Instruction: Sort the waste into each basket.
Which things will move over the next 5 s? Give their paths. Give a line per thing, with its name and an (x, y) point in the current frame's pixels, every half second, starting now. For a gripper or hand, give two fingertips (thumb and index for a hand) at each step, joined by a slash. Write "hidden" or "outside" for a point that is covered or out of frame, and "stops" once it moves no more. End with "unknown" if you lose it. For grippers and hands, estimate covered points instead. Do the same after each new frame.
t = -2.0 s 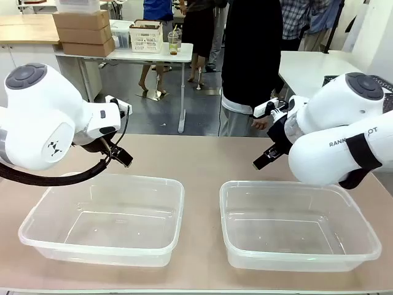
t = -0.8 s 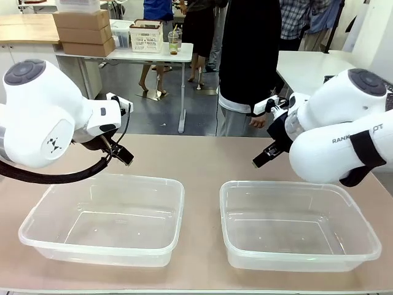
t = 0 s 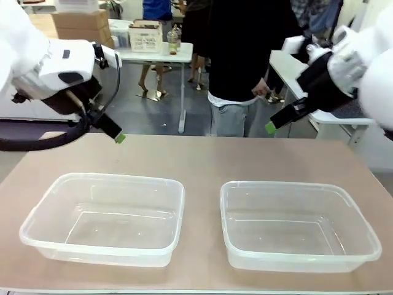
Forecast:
dark gray perforated basket: (362, 98) (351, 103) (331, 133) (324, 151) stops
crushed black can: hidden (332, 93) (321, 117) (314, 133) (314, 133) hidden hidden hidden (317, 139) hidden hidden
crushed red can: hidden (335, 103) (326, 128) (320, 145) (321, 146) (321, 146) hidden hidden (323, 133) hidden hidden
hand on the left: (270, 92)/(265, 95) (228, 106)/(225, 109) (199, 117)/(197, 121) (207, 122)/(203, 126) (246, 129)/(241, 134) (336, 147)/(329, 156) outside outside (310, 122)/(300, 128) outside outside
hand on the right: outside (334, 84)/(346, 87) (335, 111)/(347, 111) outside outside (345, 135)/(348, 144) outside outside (313, 126)/(336, 141) outside outside
robot's left gripper: (120, 139)/(99, 122) (2, 85)/(9, 95) outside outside (2, 167)/(5, 159) outside (34, 162)/(11, 151) (38, 161)/(14, 151) (49, 194)/(23, 190) (60, 206)/(39, 202) (57, 199)/(52, 198)
robot's right gripper: (293, 120)/(269, 129) (391, 101)/(392, 73) (376, 107)/(372, 81) (382, 105)/(378, 79) (268, 171)/(244, 164) (246, 192)/(220, 191) (193, 200)/(156, 197) (199, 203)/(162, 201) (206, 219)/(170, 212) (189, 233)/(172, 231) (180, 227)/(177, 226)

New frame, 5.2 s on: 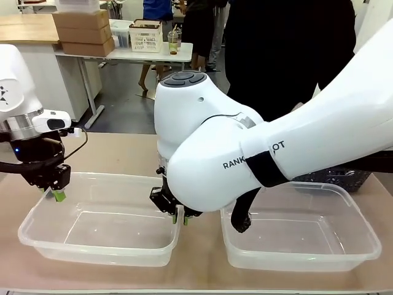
clear plastic bin: (106, 219) (104, 216) (106, 202) (131, 186) (155, 170) (179, 163) (201, 170) (205, 171) stops
crushed black can: hidden hidden hidden hidden hidden (312, 139) hidden hidden hidden hidden (216, 155)
crushed red can: hidden hidden (321, 145) (323, 147) (325, 148) (325, 151) (321, 154) (321, 152) (313, 138) (310, 131) (309, 127)
hand on the left: outside outside outside outside outside (302, 126)/(297, 135) outside outside outside outside (221, 135)/(208, 139)
hand on the right: outside outside outside outside outside (306, 130)/(312, 137) (308, 137)/(317, 146) (311, 143)/(321, 153) (306, 133)/(315, 139) (305, 129)/(313, 131) (305, 126)/(314, 126)
robot's left gripper: (61, 200)/(50, 198) (58, 196)/(56, 195) (55, 186)/(53, 185) (65, 172)/(63, 171) (77, 161)/(74, 161) (131, 141)/(128, 142) (144, 152)/(141, 152) stops
robot's right gripper: (183, 223)/(179, 223) (181, 221)/(179, 221) (188, 203)/(186, 202) (208, 185)/(206, 185) (214, 184)/(211, 184) (265, 159)/(262, 159) (274, 173)/(272, 173) stops

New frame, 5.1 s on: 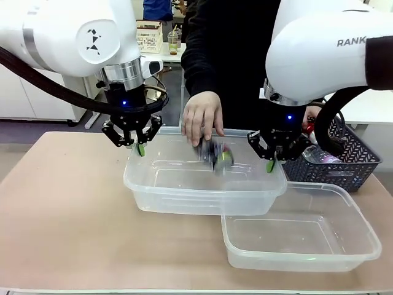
clear plastic bin: (204, 171) (204, 171) (204, 171) (204, 171) (204, 171) (204, 171) (204, 171) (204, 166) (202, 153) (200, 140) (199, 132)
crushed black can: (216, 155) (220, 165) (224, 174) (240, 175) (242, 175) (247, 175) (251, 175) (249, 170) (244, 157) (240, 143) (237, 135)
crushed red can: (309, 127) (254, 140) (200, 153) (196, 170) (198, 170) (197, 170) (197, 170) (195, 165) (194, 153) (193, 141) (193, 133)
crushed red can: hidden hidden hidden (314, 135) (265, 95) (236, 141) (222, 170) (225, 169) (220, 156) (214, 142) (212, 134)
hand on the left: (221, 135)/(208, 139) (210, 140)/(195, 145) (198, 144)/(182, 151) (255, 106)/(257, 115) (258, 95)/(260, 106) (230, 105)/(225, 110) (209, 112)/(202, 115) (196, 114)/(194, 120) (182, 112)/(185, 123) (167, 110)/(177, 127) (159, 108)/(172, 129)
hand on the right: (305, 126)/(314, 125) (307, 130)/(315, 135) (309, 135)/(316, 144) (307, 132)/(321, 136) outside outside outside outside outside outside (250, 107)/(242, 126)
robot's left gripper: (142, 154)/(140, 154) (142, 154)/(140, 154) (142, 154)/(140, 154) (142, 154)/(140, 154) (142, 154)/(140, 154) (142, 154)/(140, 154) (142, 154)/(140, 154) (142, 154)/(140, 154) (142, 153)/(140, 154) (146, 122)/(144, 123) (145, 122)/(143, 122)
robot's right gripper: (272, 171)/(270, 171) (272, 171)/(270, 171) (272, 171)/(270, 171) (272, 171)/(270, 171) (272, 171)/(270, 171) (272, 171)/(270, 171) (273, 171)/(270, 171) (273, 171)/(270, 171) (272, 170)/(270, 170) (256, 132)/(254, 132) (257, 128)/(255, 129)

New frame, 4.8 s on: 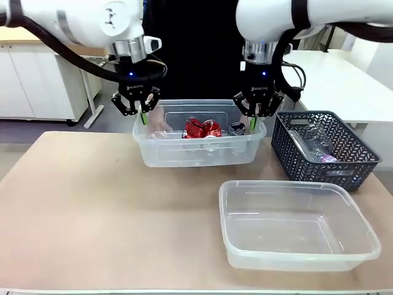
clear plastic bin: (199, 133) (200, 132) (202, 133) (202, 133) (201, 135) (201, 135) (200, 134) (188, 125) (140, 118) (80, 133) (64, 145)
crushed black can: (237, 135) (238, 135) (239, 135) (239, 136) (237, 137) (237, 138) (235, 136) (225, 130) (167, 135) (81, 160) (52, 174)
crushed red can: (193, 133) (194, 133) (196, 133) (196, 133) (196, 135) (195, 135) (194, 134) (187, 126) (148, 118) (95, 130) (80, 145)
crushed red can: (211, 135) (213, 134) (215, 134) (215, 135) (214, 136) (213, 136) (212, 135) (204, 128) (157, 124) (92, 141) (74, 159)
hand on the left: (158, 109)/(172, 130) (160, 108)/(173, 129) (162, 108)/(175, 129) (161, 105)/(176, 130) (159, 101)/(175, 131) (158, 102)/(175, 131) (156, 102)/(174, 130) (139, 100)/(154, 123) (105, 95)/(111, 111) (89, 98)/(88, 114) (90, 108)/(85, 127)
hand on the right: (249, 107)/(242, 126) (251, 107)/(243, 125) (252, 107)/(244, 125) (253, 106)/(244, 126) (252, 106)/(243, 126) (252, 106)/(242, 127) (248, 104)/(240, 125) (237, 99)/(231, 125) (204, 98)/(197, 124) (189, 111)/(185, 124) (222, 125)/(220, 132)
robot's left gripper: (146, 124)/(144, 124) (145, 122)/(143, 122) (156, 119)/(131, 122) (161, 107)/(130, 111) (150, 107)/(117, 113) (150, 106)/(118, 112) (148, 105)/(114, 111) (119, 103)/(80, 111) (127, 103)/(89, 110) (126, 101)/(89, 108) (137, 108)/(99, 118)
robot's right gripper: (256, 130)/(254, 130) (257, 130)/(256, 130) (268, 127)/(246, 127) (284, 117)/(254, 110) (280, 123)/(250, 115) (279, 124)/(249, 115) (288, 119)/(257, 109) (303, 114)/(271, 100) (303, 114)/(271, 100) (311, 116)/(279, 99) (323, 134)/(287, 124)

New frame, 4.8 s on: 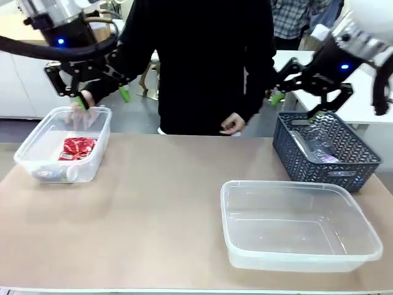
clear plastic bin: (296, 226) (296, 226) (296, 226) (296, 226) (296, 226) (296, 226) (298, 226) (298, 224) (303, 222) (275, 209) (221, 185)
clear plastic cup: (311, 141) (311, 141) (311, 142) (311, 143) (321, 139) (312, 139) (309, 145) (310, 149) (309, 150) (310, 150) hidden
hand on the left: (90, 108)/(85, 127) outside outside (303, 96)/(308, 101) (317, 130)/(309, 146) (322, 135)/(309, 141) (318, 132)/(305, 136) (304, 142)/(296, 143) (309, 141)/(299, 143) (312, 140)/(305, 145) outside
hand on the right: (222, 125)/(220, 132) outside outside (306, 136)/(329, 146) (331, 129)/(340, 145) (325, 133)/(335, 151) (323, 138)/(340, 150) (324, 149)/(343, 155) (319, 147)/(338, 157) (318, 142)/(335, 155) (323, 143)/(339, 155)
robot's left gripper: (128, 102)/(90, 110) (184, 156)/(141, 167) (231, 191)/(182, 201) (243, 202)/(199, 211) (238, 222)/(203, 229) (239, 216)/(217, 221) (235, 218)/(222, 221) (225, 222)/(222, 223) (228, 222)/(225, 222) (198, 198)/(195, 199) (130, 173)/(127, 174)
robot's right gripper: (307, 122)/(274, 107) outside/(354, 157) outside/(391, 186) outside/(374, 195) outside/(361, 217) outside/(356, 229) (375, 237)/(350, 234) (366, 235)/(361, 234) (375, 233)/(371, 233) (384, 239)/(380, 239) (295, 201)/(290, 200)

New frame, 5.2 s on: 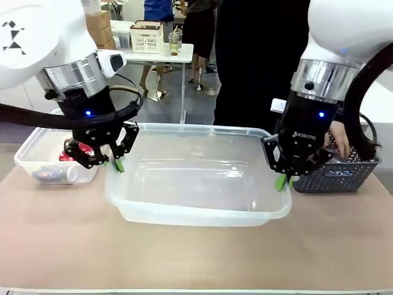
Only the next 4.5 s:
clear plastic bin: (198, 175) (197, 178) (198, 180) (202, 187) (203, 190) stops
clear plastic cup: hidden hidden hidden hidden hidden hidden hidden (213, 150) (196, 179) (185, 179)
plastic bottle with pink label and blue cap: (330, 158) (330, 156) (330, 155) (328, 149) (324, 152) (324, 156) (328, 158) (327, 158) (212, 88) (219, 148)
hand on the left: outside outside outside outside outside outside (258, 115)/(249, 121) (227, 120)/(215, 128) (225, 90)/(220, 104) (238, 133)/(232, 144)
hand on the right: (327, 145)/(343, 156) (322, 139)/(339, 147) (319, 140)/(338, 151) (317, 137)/(335, 143) (316, 139)/(329, 146) (316, 140)/(325, 147) outside (314, 149)/(339, 159) (317, 143)/(321, 146) (315, 146)/(319, 151)
robot's left gripper: (121, 170)/(117, 171) (123, 172)/(120, 173) (122, 174)/(119, 175) (132, 178)/(129, 179) (134, 183)/(131, 184) stops
robot's right gripper: (282, 191)/(278, 190) (280, 193)/(276, 192) (280, 193)/(276, 192) (286, 199)/(281, 198) stops

